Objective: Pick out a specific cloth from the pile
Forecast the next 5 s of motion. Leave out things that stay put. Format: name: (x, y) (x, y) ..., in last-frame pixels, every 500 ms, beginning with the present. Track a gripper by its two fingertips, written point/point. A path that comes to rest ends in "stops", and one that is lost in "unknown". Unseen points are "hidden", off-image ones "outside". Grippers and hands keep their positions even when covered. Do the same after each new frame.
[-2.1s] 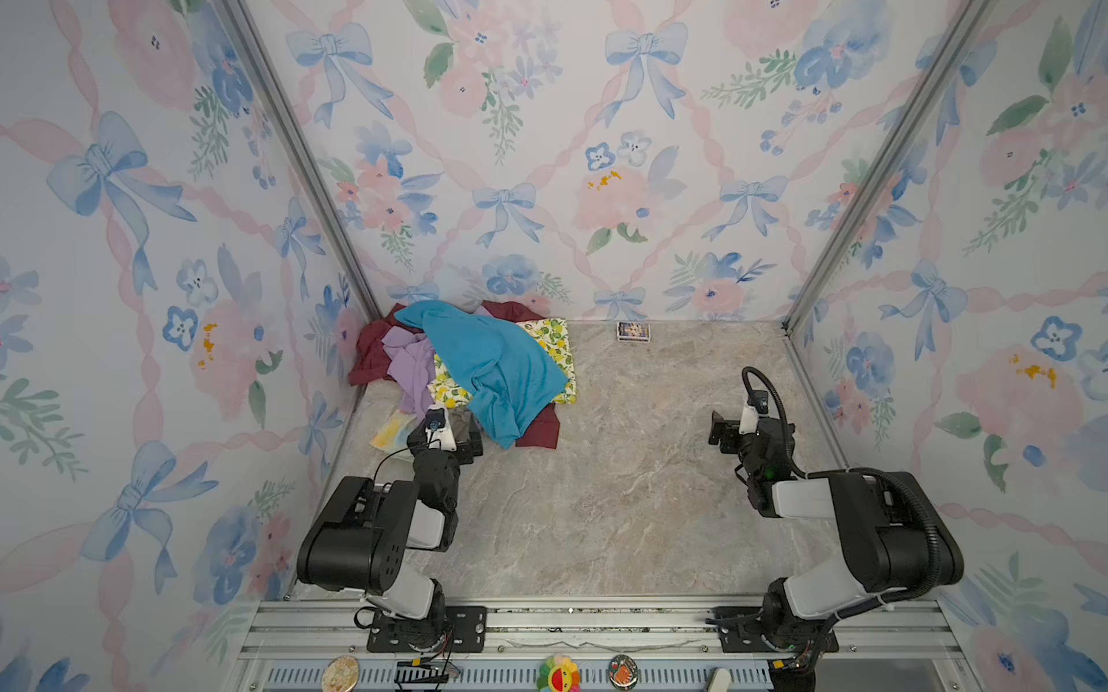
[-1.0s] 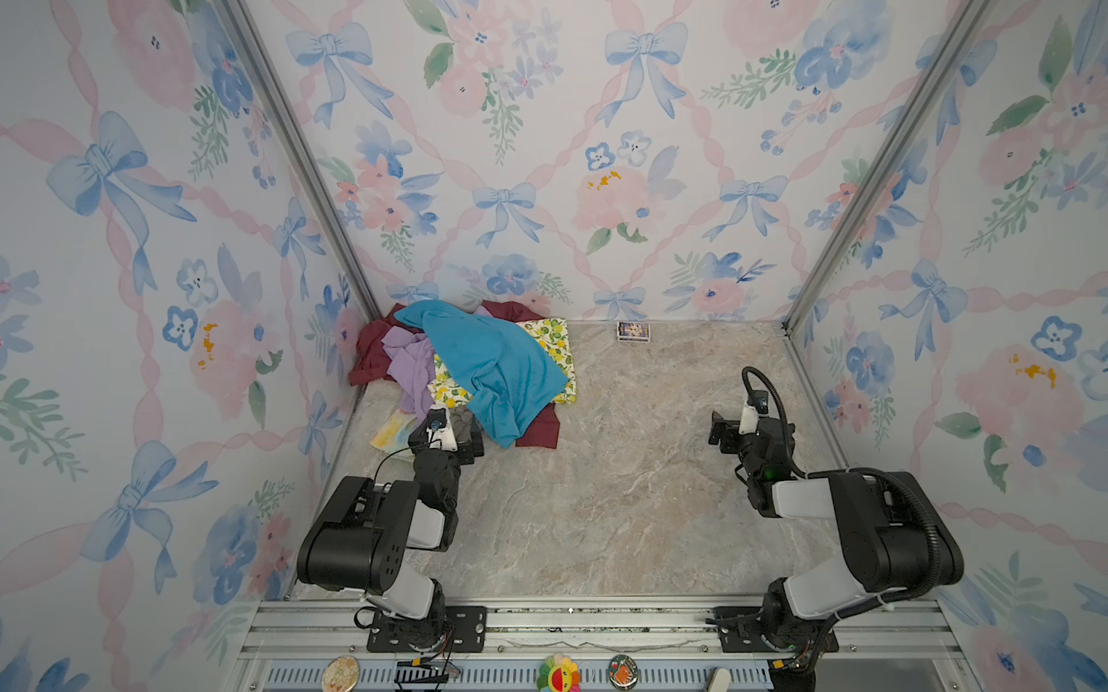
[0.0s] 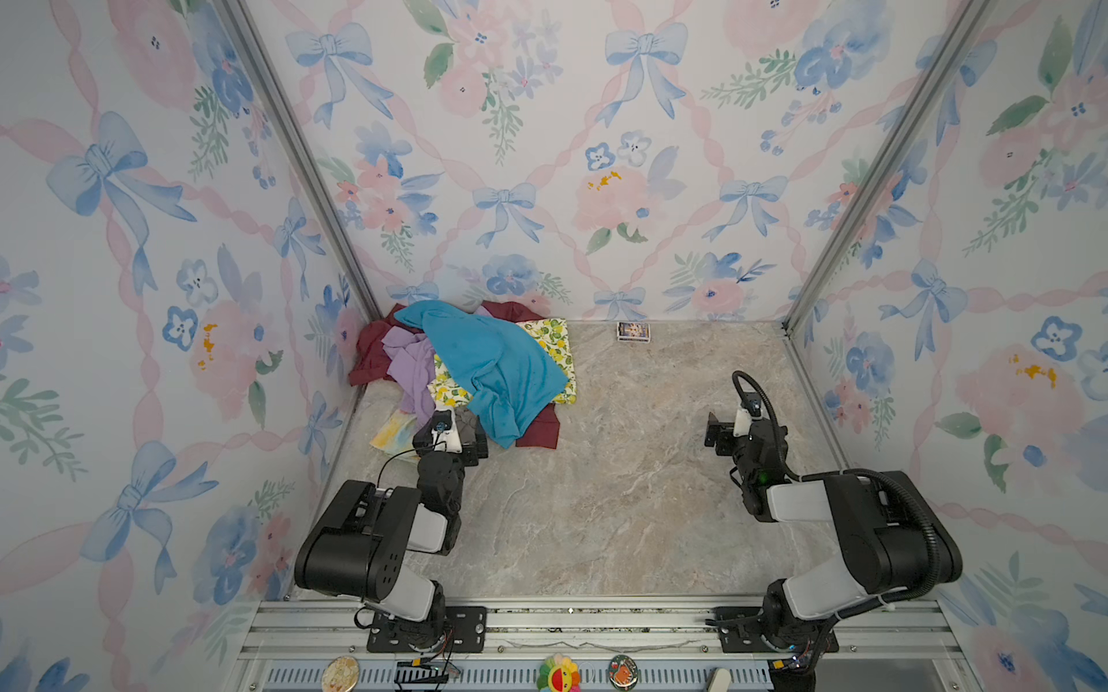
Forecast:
robot's left gripper: (435, 420)/(479, 419) (429, 416)/(475, 413) (431, 400)/(478, 395) (426, 390)/(474, 381) (421, 384)/(469, 371) (419, 379)/(467, 364) (408, 384)/(452, 368) (434, 402)/(472, 389) (471, 410)/(508, 406) (463, 408)/(500, 403) (475, 410)/(510, 405)
robot's right gripper: (710, 415)/(752, 416) (710, 421)/(753, 421) (708, 428)/(752, 427) (696, 424)/(741, 419) (679, 377)/(729, 372) (646, 374)/(697, 370) (572, 391)/(619, 382) (556, 406)/(597, 401) (551, 424)/(586, 423) (537, 422)/(567, 420) (538, 432)/(565, 430)

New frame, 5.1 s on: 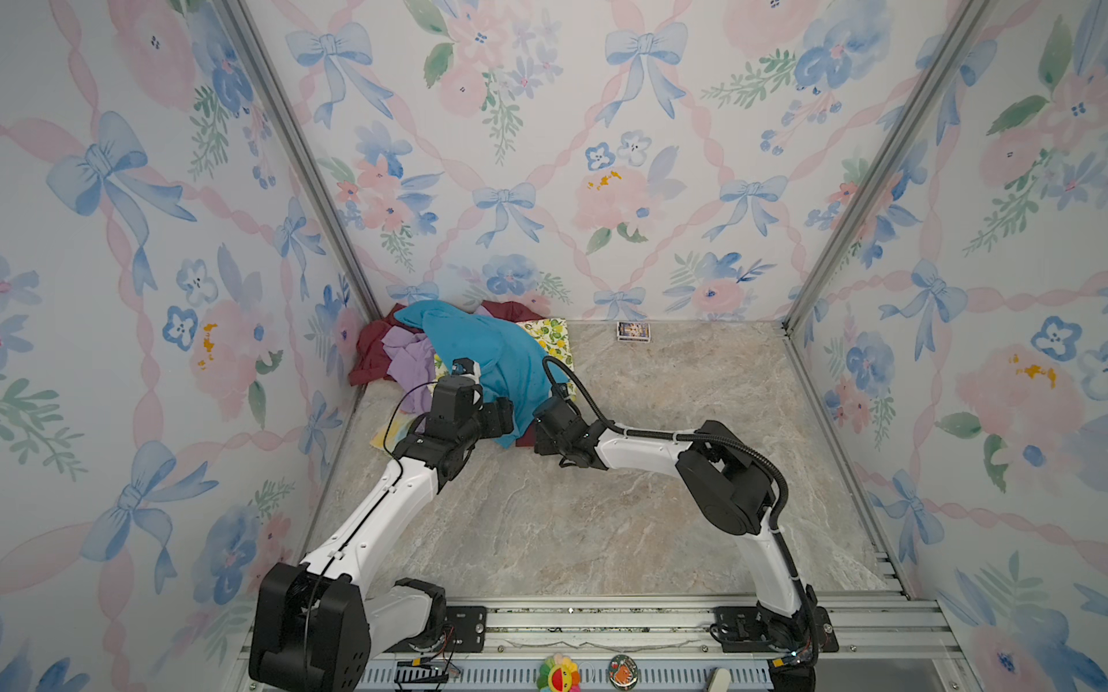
maroon shirt: (464, 360) (464, 360) (464, 356) (472, 328) (477, 315) (478, 314) (485, 307) (493, 289) (493, 242) (487, 250) (481, 263)
teal cloth: (490, 363) (489, 363) (485, 364) (470, 366) (461, 370) (460, 375) (460, 380) (464, 387) stops
lemon-print cloth: (509, 365) (509, 365) (507, 362) (493, 345) (485, 338) (482, 343) (484, 358) (494, 378) (511, 381) stops
lilac cloth: (410, 365) (410, 365) (410, 365) (408, 366) (407, 368) (407, 368) (410, 365) (422, 359) (448, 351) stops
pastel yellow patterned cloth: (400, 439) (400, 439) (400, 439) (400, 439) (400, 439) (405, 441) (414, 445) stops
robot's left gripper: (475, 410)/(511, 405) (471, 408)/(507, 402) (467, 407)/(502, 400) (462, 404)/(498, 397) (485, 367)/(526, 364) (508, 310)/(550, 308) (513, 257)/(514, 257) (517, 202)/(518, 202) (490, 171)/(491, 171) (492, 192)/(493, 192) (464, 231)/(466, 231)
robot's right gripper: (536, 434)/(563, 431) (541, 430)/(547, 430) (547, 407)/(548, 407) (537, 293)/(538, 292) (532, 260)/(533, 259) (529, 255)/(530, 255) (542, 279)/(543, 279) (563, 293)/(574, 291) (536, 314)/(570, 301) (497, 291)/(531, 277) (519, 282)/(520, 282)

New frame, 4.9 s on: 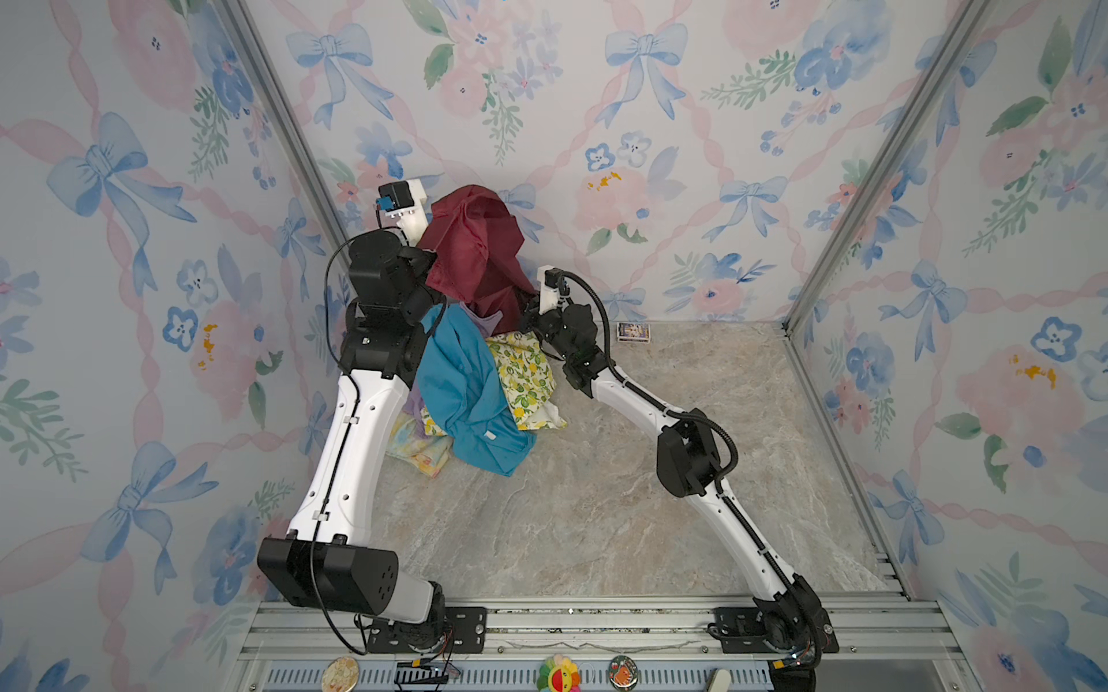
maroon shirt: (476, 258) (494, 279) (534, 276) (573, 273) (609, 285) (630, 283) (659, 282) (691, 281) (723, 290) (692, 312) (670, 331)
lemon-print cloth: (511, 382) (512, 382) (516, 384) (523, 385) (529, 389) (530, 389) (523, 392) (525, 398) (529, 412) stops
lilac cloth: (448, 355) (453, 356) (458, 358) (459, 360) (450, 364) (451, 365) (454, 365) (462, 363) (485, 358) stops
pastel yellow patterned cloth: (419, 446) (419, 446) (420, 446) (419, 443) (415, 439) (408, 434) (403, 430) (404, 427) stops
robot's left gripper: (474, 222)/(475, 222) (457, 253)/(458, 253) (481, 267)/(482, 267) (523, 262)/(538, 262) (550, 265)/(564, 267) (582, 282)/(597, 288) (645, 319)/(660, 327) (673, 325)/(689, 334) (682, 324)/(713, 343) (665, 302)/(668, 303) (661, 272)/(662, 272)
robot's right gripper: (515, 284)/(516, 283) (525, 254)/(526, 254) (553, 200)/(554, 200) (616, 172)/(617, 172) (654, 186)/(655, 186) (681, 182)/(682, 182) (727, 188)/(728, 189) (793, 179)/(794, 179) (815, 196)/(816, 196) (731, 246)/(732, 247) (697, 315)/(699, 315)

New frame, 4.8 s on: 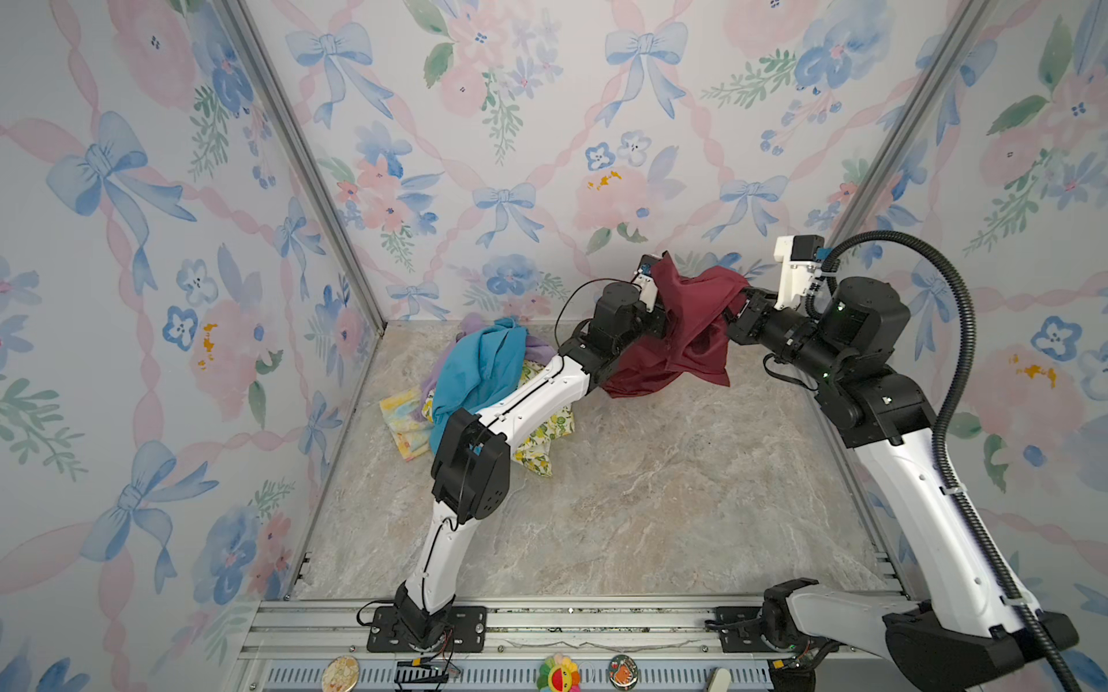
maroon shirt: (677, 329) (660, 333) (659, 341) (688, 331) (741, 315) (781, 324) (802, 341) (737, 405) (732, 406) (726, 403) (728, 398)
teal cloth: (476, 384) (477, 388) (478, 391) (480, 398) (483, 407) (482, 402) (482, 399) (483, 394) stops
robot's left gripper: (665, 289)/(666, 290) (677, 251)/(679, 252) (705, 304)/(706, 305) (660, 296)/(673, 306) (600, 307)/(624, 323) (577, 344)/(606, 356) (554, 353)/(587, 362) (519, 360)/(555, 365) (507, 365)/(542, 368) (498, 366)/(533, 367) (494, 369)/(531, 369)
robot's right gripper: (712, 288)/(712, 288) (670, 334)/(706, 326) (657, 313)/(691, 302) (721, 284)/(724, 284) (784, 247)/(787, 248) (855, 240)/(858, 240) (839, 265)/(842, 266) (772, 360)/(774, 361) (746, 373)/(748, 374) (723, 366)/(725, 366) (717, 352)/(750, 364)

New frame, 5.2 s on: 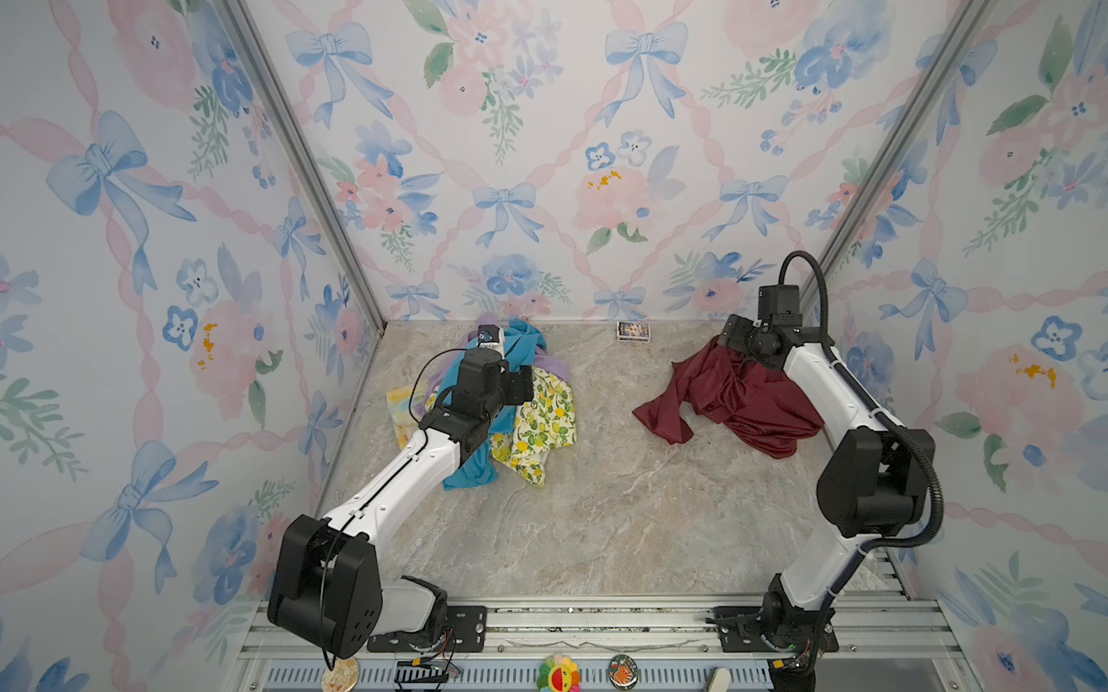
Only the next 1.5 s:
robot's left gripper: (492, 369)/(529, 369) (483, 387)/(522, 387) (415, 427)/(459, 415) (419, 427)/(463, 418)
robot's right gripper: (725, 334)/(763, 348) (714, 377)/(755, 386) (714, 425)/(758, 427) (713, 421)/(755, 423)

